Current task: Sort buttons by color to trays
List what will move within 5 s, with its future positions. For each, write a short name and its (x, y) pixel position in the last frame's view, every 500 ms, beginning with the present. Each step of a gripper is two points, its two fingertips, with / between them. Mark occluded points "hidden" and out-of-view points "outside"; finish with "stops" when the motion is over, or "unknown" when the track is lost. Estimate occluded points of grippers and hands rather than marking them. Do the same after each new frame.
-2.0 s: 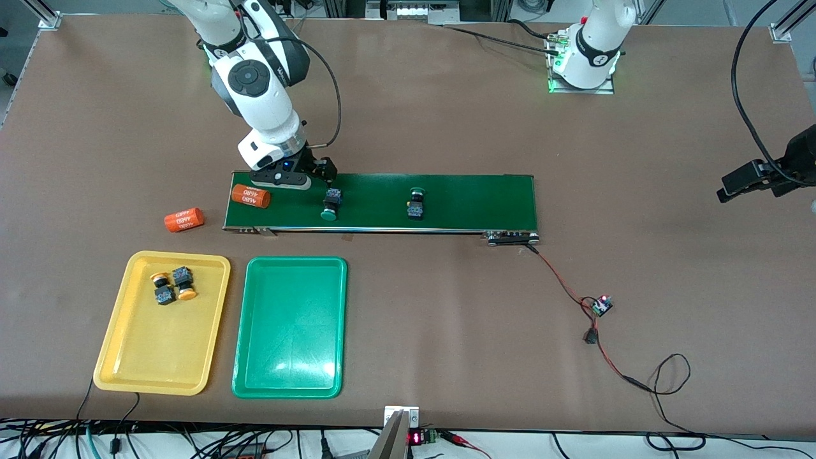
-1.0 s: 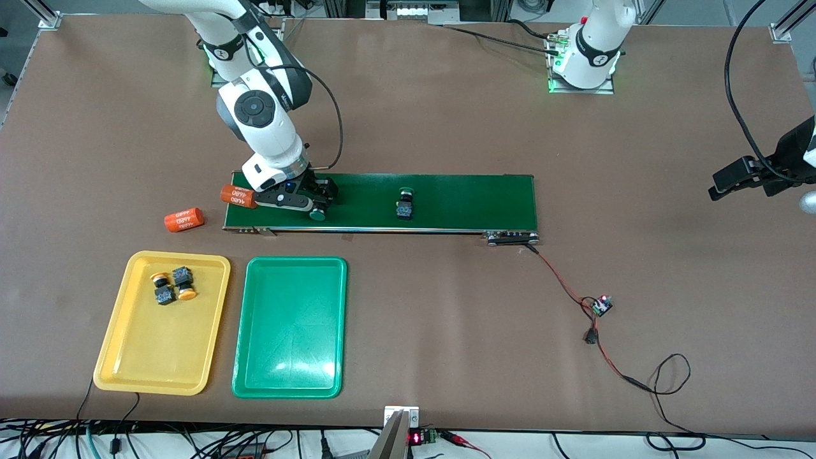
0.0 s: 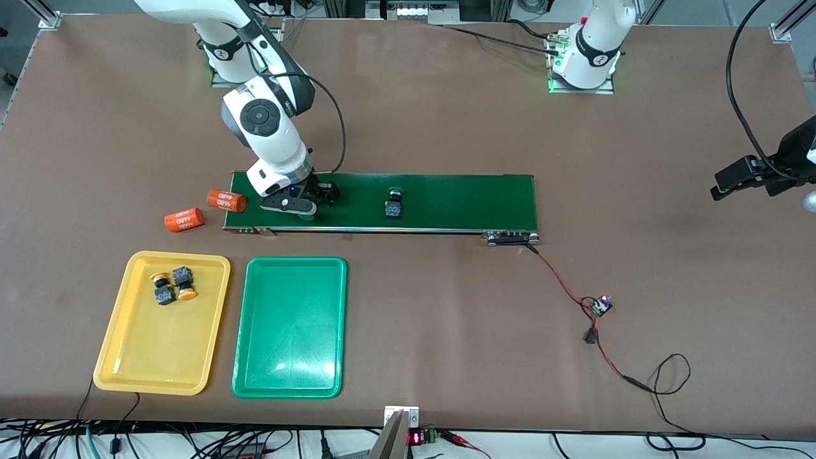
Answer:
green push button with black body: (309, 204) (302, 204) (296, 204) (287, 209) (284, 237) (285, 266) (286, 282) (289, 292) stops
green push button with black body: (394, 204) (388, 204) (383, 204) (377, 204) (372, 204) (367, 204) (361, 203) (356, 203) (351, 203) (346, 203) (341, 203)
orange cylinder: (226, 200) (216, 200) (213, 184) (217, 173) hidden hidden (228, 158) (226, 160) (226, 161) hidden hidden
robot's left gripper: (714, 196)/(765, 192) (715, 196)/(766, 192) (716, 196)/(767, 192) (716, 196)/(767, 192) (716, 196)/(767, 193) (715, 197)/(766, 193) (715, 197)/(766, 193) (714, 198)/(765, 194) (710, 198)/(760, 195) (693, 196)/(745, 195) (711, 196)/(763, 193)
robot's right gripper: (298, 200)/(330, 204) (300, 205)/(318, 207) (295, 207)/(309, 209) (272, 215)/(288, 215) (272, 240)/(288, 239) (273, 273)/(288, 271) (276, 291)/(291, 288) (274, 298)/(296, 294) (266, 289)/(297, 284) (254, 252)/(288, 250) (265, 228)/(301, 230)

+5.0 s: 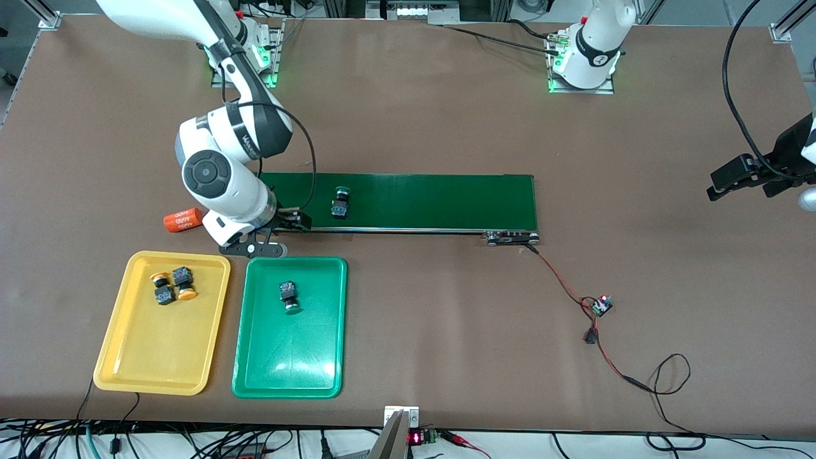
green push button with black body: (340, 203) (335, 203) (329, 203) (324, 203) (318, 203) (312, 203) (308, 203) (297, 210) (278, 223) (273, 256) (270, 284)
robot's left gripper: (711, 196)/(763, 193) (712, 195)/(764, 193) (710, 185)/(763, 184) (707, 180)/(760, 179) (708, 180)/(760, 179) (701, 173)/(753, 172) (700, 173)/(753, 172) (706, 175)/(759, 173) (714, 176)/(766, 173) (715, 166)/(767, 164) (717, 163)/(770, 162)
robot's right gripper: (265, 227)/(301, 229) (278, 207)/(314, 212) (292, 198)/(327, 205) (301, 201)/(335, 207) (302, 202)/(336, 208) (295, 204)/(327, 209) (302, 207)/(319, 209) (290, 212)/(305, 213) (264, 222)/(280, 221) (264, 267)/(280, 266) (261, 292)/(277, 289)

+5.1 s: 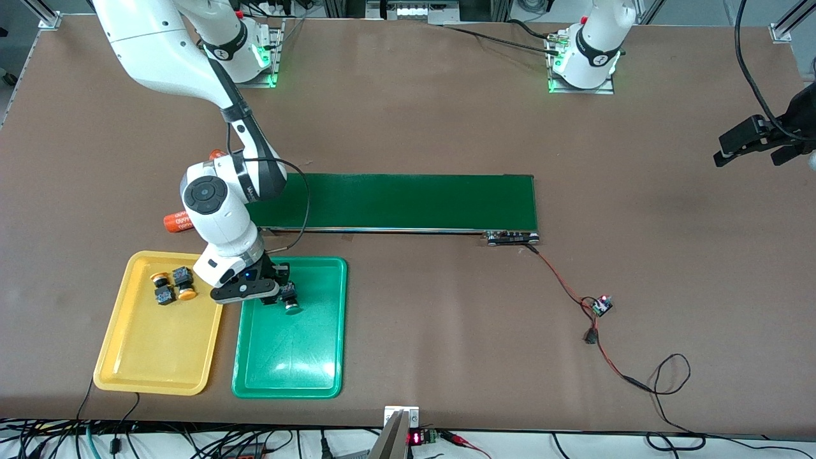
robot's left gripper: (717, 162)/(770, 161) (716, 161)/(769, 160) (718, 161)/(771, 160) (719, 161)/(772, 160) (713, 162)/(766, 161) (700, 166)/(751, 166) (695, 162)/(745, 162) (695, 152)/(746, 152) stops
robot's right gripper: (261, 295)/(277, 292) (255, 305)/(272, 302) (245, 303)/(282, 295) (218, 262)/(259, 257) (177, 217)/(222, 217) (98, 181)/(148, 186) (27, 147)/(82, 149) (32, 127)/(89, 128) (41, 127)/(96, 127) (49, 125)/(104, 123) (55, 151)/(108, 148)

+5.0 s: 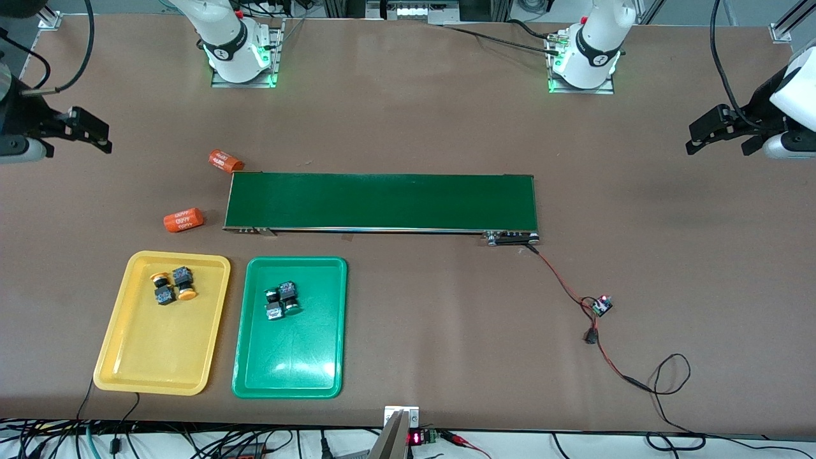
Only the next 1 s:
robot's right gripper: (55, 153)/(108, 149) (57, 169)/(109, 165) (55, 168)/(108, 166)

